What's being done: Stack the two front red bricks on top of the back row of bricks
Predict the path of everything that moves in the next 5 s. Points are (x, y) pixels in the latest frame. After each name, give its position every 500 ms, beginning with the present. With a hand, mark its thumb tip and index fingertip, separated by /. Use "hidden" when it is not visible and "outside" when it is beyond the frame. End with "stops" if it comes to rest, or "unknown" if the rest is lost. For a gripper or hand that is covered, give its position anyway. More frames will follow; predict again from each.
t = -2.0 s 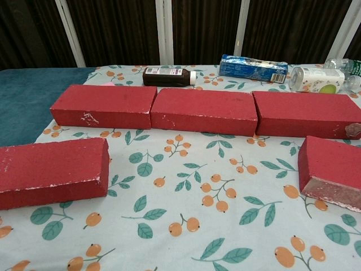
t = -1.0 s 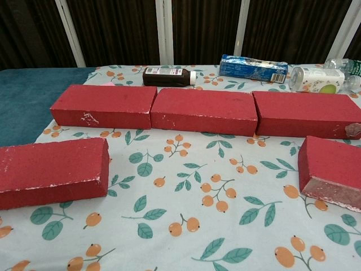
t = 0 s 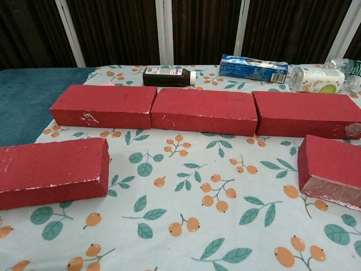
red brick with large grey chipped patch: (347, 174) (347, 174) (347, 175) (348, 161) (335, 107) (300, 78) (274, 81) (259, 90) (256, 92) (257, 93) (258, 96)
right robot hand: outside outside (360, 203)/(358, 145) outside outside (293, 93)/(274, 48) (271, 98)/(259, 58) (257, 106)/(246, 69) (254, 107)/(243, 71) (255, 108)/(244, 72) (256, 111)/(245, 74)

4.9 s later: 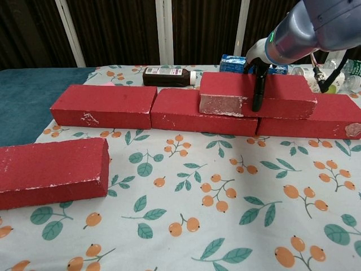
right robot hand: (256, 111)/(245, 74) (256, 111)/(245, 74) (256, 111)/(246, 74) (255, 110)/(246, 74) (253, 109)/(244, 72) (248, 104)/(236, 66) (261, 92)/(242, 42) (316, 104)/(292, 37) (360, 135)/(341, 68) outside outside

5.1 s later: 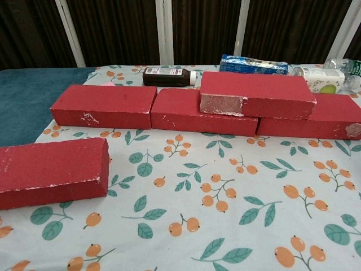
red brick with worn white edges: (42, 173) (42, 173) (42, 173) (42, 173) (42, 173) (42, 173) (42, 174) (40, 163) (44, 115) (82, 78) (115, 74)
left robot hand: outside (0, 167)/(16, 107) (0, 181)/(37, 119) (6, 193)/(47, 132) (11, 198)/(50, 138) (14, 201)/(52, 141) (12, 200)/(50, 143) (13, 186)/(48, 133) (15, 136)/(57, 85) (62, 91)/(95, 52) (100, 85)/(123, 52)

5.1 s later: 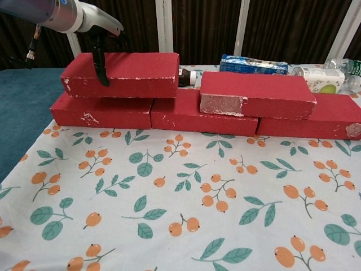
red brick with worn white edges: (121, 75) (131, 77) (136, 83) (141, 85) (146, 87) (149, 89) stops
left robot hand: (107, 85)/(127, 54) (118, 87)/(138, 57) (123, 92)/(144, 62) (129, 94)/(150, 64) (134, 96)/(154, 67) (136, 98)/(157, 69) stops

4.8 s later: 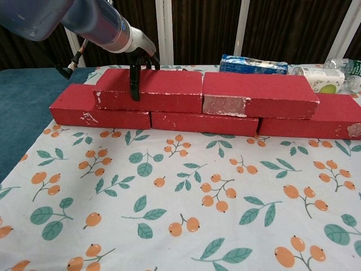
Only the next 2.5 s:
left robot hand: (136, 100)/(158, 71) (136, 100)/(157, 70) (137, 95)/(158, 60) (125, 70)/(149, 31) outside outside

